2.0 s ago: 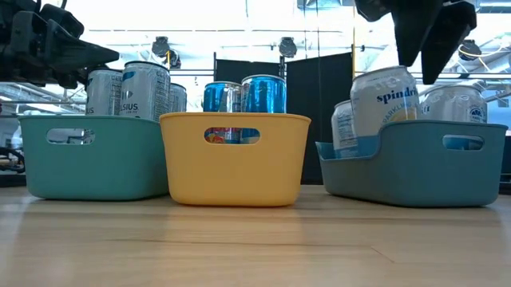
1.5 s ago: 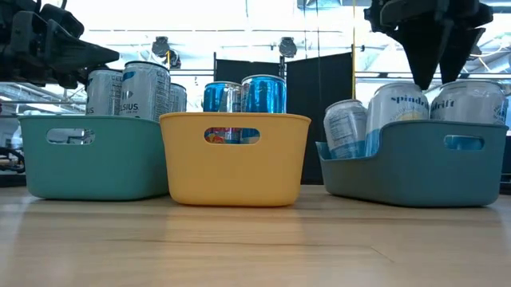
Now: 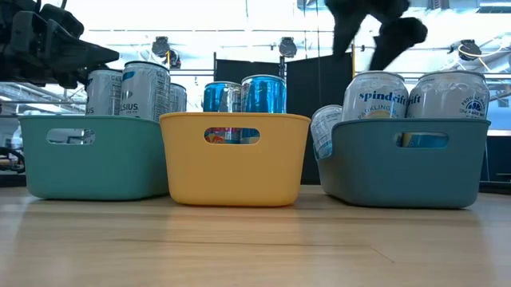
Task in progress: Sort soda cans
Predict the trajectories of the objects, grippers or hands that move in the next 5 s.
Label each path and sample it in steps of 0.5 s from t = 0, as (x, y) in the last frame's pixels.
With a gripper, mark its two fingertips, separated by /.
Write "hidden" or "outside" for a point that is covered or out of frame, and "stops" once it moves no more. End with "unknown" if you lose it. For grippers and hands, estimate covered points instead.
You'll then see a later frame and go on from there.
robot's right gripper: (337, 73)/(369, 86) (323, 98)/(348, 99) (341, 110)/(361, 111) (351, 106)/(369, 111) (341, 104)/(359, 112) (341, 94)/(360, 102) (363, 81)/(380, 94) (355, 90)/(371, 105) (349, 89)/(367, 103) (344, 60)/(363, 78) (397, 35)/(399, 64)

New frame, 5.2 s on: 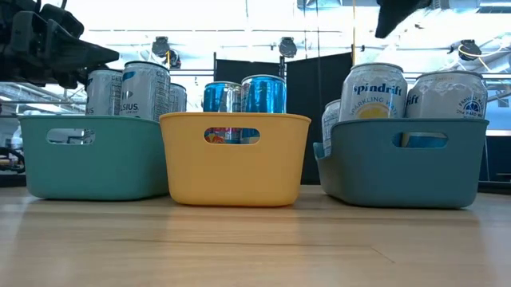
robot's right gripper: (372, 9)/(376, 52) (402, 23)/(384, 43) outside (398, 15)/(398, 15) (418, 54)/(418, 54) (417, 74)/(417, 74) stops

